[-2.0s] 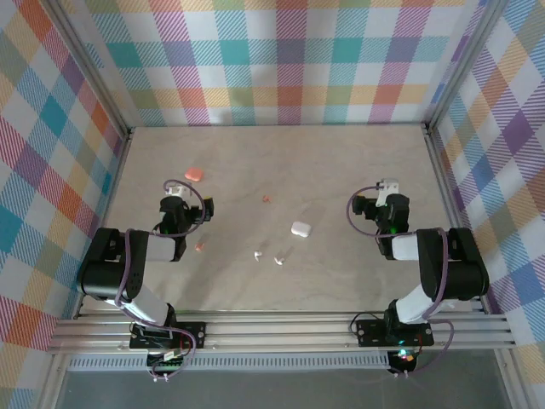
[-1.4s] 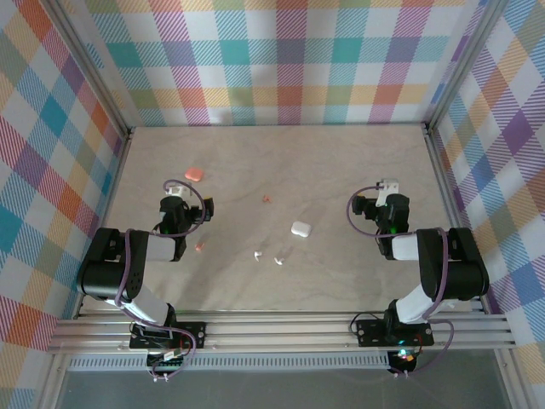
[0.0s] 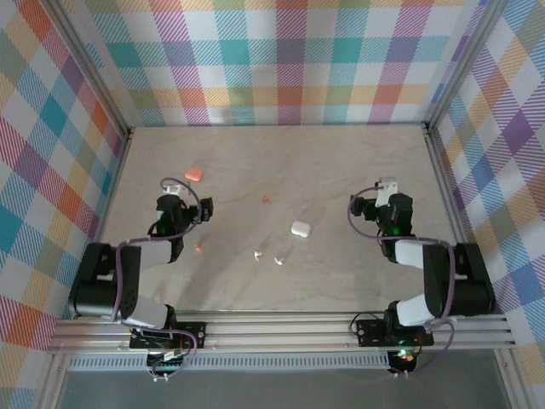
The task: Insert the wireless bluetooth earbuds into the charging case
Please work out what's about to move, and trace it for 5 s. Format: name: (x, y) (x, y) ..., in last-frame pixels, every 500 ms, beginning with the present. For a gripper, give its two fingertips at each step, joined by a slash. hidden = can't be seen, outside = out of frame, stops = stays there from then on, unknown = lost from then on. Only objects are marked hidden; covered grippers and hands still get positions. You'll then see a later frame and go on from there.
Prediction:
white charging case: (301, 229) (301, 229) (301, 229) hidden (301, 229) (301, 229) (297, 229) (290, 229) (283, 229) hidden hidden
robot's left gripper: (176, 199)/(205, 198) (205, 197)/(230, 197) (234, 231)/(258, 232) (235, 237)/(260, 237) (245, 229)/(268, 224) (239, 229)/(260, 219) (237, 231)/(255, 222) (237, 219)/(253, 217) (261, 223)/(271, 224) (275, 230)/(282, 230) (281, 224)/(283, 224)
robot's right gripper: (357, 194)/(385, 192) (326, 194)/(346, 191) (301, 225)/(317, 216) (296, 234)/(310, 220) (300, 237)/(312, 224) (301, 237)/(310, 224) (300, 236)/(305, 227) (290, 232)/(295, 221) (283, 235)/(287, 222) (284, 234)/(289, 222) (285, 236)/(292, 219)

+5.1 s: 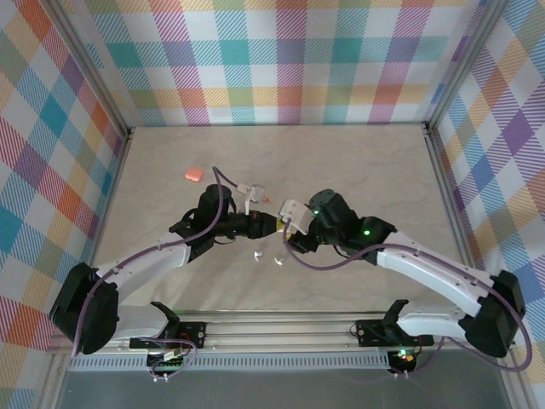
white charging case: hidden hidden (278, 200) (278, 204) (280, 204) (286, 204) (287, 206) (284, 212) (278, 215) (273, 217) (267, 232)
robot's left gripper: (279, 222)/(281, 223) (267, 201)/(269, 203) (275, 201)/(276, 203) (277, 204)/(278, 206) (278, 204)/(279, 206) (287, 204)/(288, 206) (284, 203)/(288, 211) (279, 206)/(282, 215) (286, 209)/(287, 213) (276, 214)/(277, 216) (264, 233)/(265, 237)
robot's right gripper: (286, 235)/(295, 217) (291, 212)/(296, 206) (287, 203)/(287, 200) (289, 206)/(291, 202) (290, 204)/(294, 200) (289, 202)/(291, 200) (289, 205)/(289, 203) (290, 209)/(291, 205) (290, 206)/(291, 202) (292, 211)/(295, 197) (283, 230)/(286, 210)

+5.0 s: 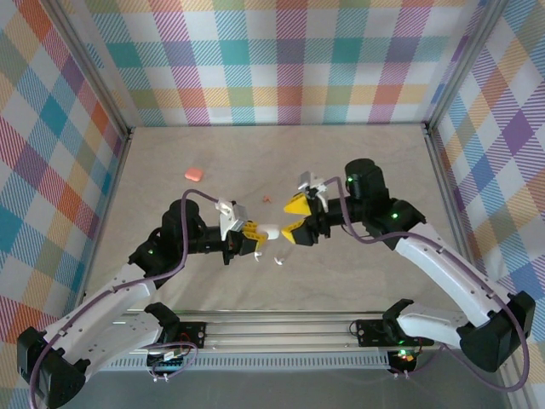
white charging case: (267, 232) (267, 236) (267, 235) (264, 234) (261, 231) (255, 229) (245, 234) (241, 237) stops
robot's left gripper: (264, 234)/(265, 237) (266, 239)/(267, 242) (264, 238)/(265, 242) (262, 241)/(263, 245) (260, 237)/(261, 240) (253, 235)/(254, 238) (243, 240)/(245, 243) (236, 244)/(239, 247) stops
robot's right gripper: (283, 231)/(285, 211) (274, 242)/(277, 220) (272, 235)/(278, 214) (272, 225)/(281, 206) (269, 221)/(278, 205) (282, 209)/(296, 203) (284, 249)/(293, 250) (276, 268)/(280, 268) (277, 262)/(278, 263) (289, 255)/(290, 255) (284, 254)/(286, 254)

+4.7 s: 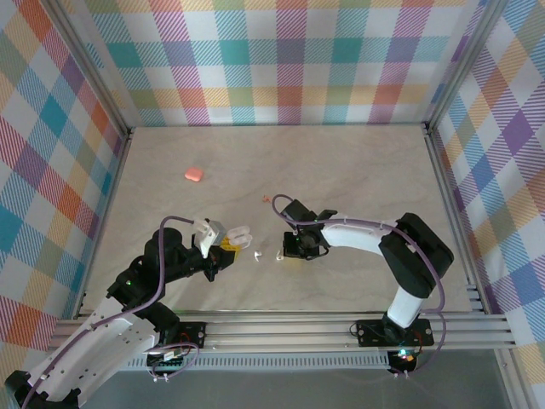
robot's right gripper: (290, 253)/(291, 253) (277, 258)/(284, 258) (272, 252)/(285, 252) (266, 254)/(277, 252) (269, 243)/(283, 240) (275, 264)/(277, 264) (278, 266)/(280, 266) (284, 247)/(286, 247) (287, 244)/(291, 244) (276, 251)/(289, 251) (275, 250)/(285, 249)

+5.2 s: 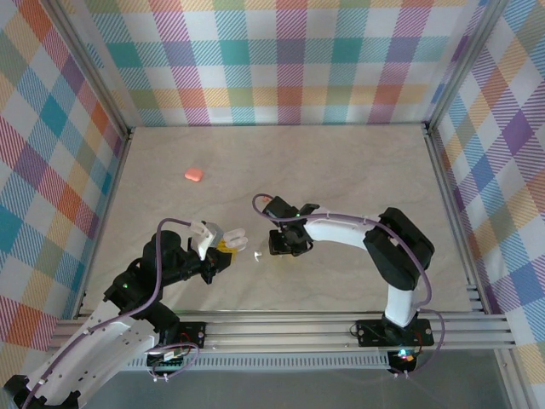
white charging case: (235, 240) (235, 240) (235, 240) (235, 240) (238, 241) (243, 239) (249, 239) (253, 238) stops
white earbud: hidden hidden hidden hidden hidden hidden hidden (267, 221) (263, 225) (260, 228) (259, 229)
robot's left gripper: (233, 247)/(235, 250) (233, 247)/(235, 250) (233, 247)/(235, 250) (233, 247)/(235, 250) (236, 248)/(238, 250) (240, 246)/(243, 249) (248, 245)/(250, 248) (251, 244)/(253, 247) (253, 242)/(255, 245) stops
robot's right gripper: (275, 250)/(285, 249) (275, 250)/(285, 249) (277, 249)/(284, 248) (279, 246)/(285, 245) (284, 237)/(288, 236) (288, 233)/(291, 232) (286, 215)/(288, 214) (269, 221)/(271, 219) (261, 224)/(262, 222) (263, 228)/(265, 226) (264, 227)/(265, 225)

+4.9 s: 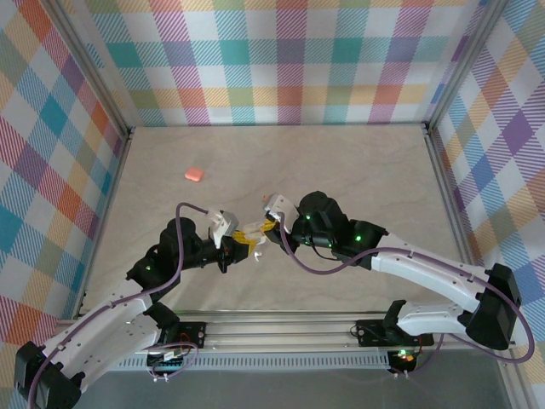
white charging case: (253, 234) (254, 234) (254, 234) (254, 234) (253, 231) (247, 228) (240, 232) (227, 238) (221, 240) stops
white earbud: (259, 229) (259, 230) (258, 234) (257, 235) (256, 232) (249, 230) (242, 234) (229, 239) (223, 242) stops
robot's left gripper: (253, 240)/(254, 243) (253, 240)/(255, 242) (253, 240)/(255, 243) (254, 241)/(255, 244) (251, 238)/(253, 240) (246, 235)/(248, 238) (240, 240)/(243, 242) (227, 245)/(229, 247) (221, 248)/(224, 250) stops
robot's right gripper: (263, 228)/(265, 226) (264, 228)/(265, 226) (263, 235)/(265, 230) (261, 240)/(265, 231) (262, 237)/(267, 227) (263, 232)/(269, 224) (265, 230)/(272, 225) (268, 241)/(276, 239) (253, 246)/(261, 246) (254, 253)/(265, 252) (253, 255)/(264, 255)

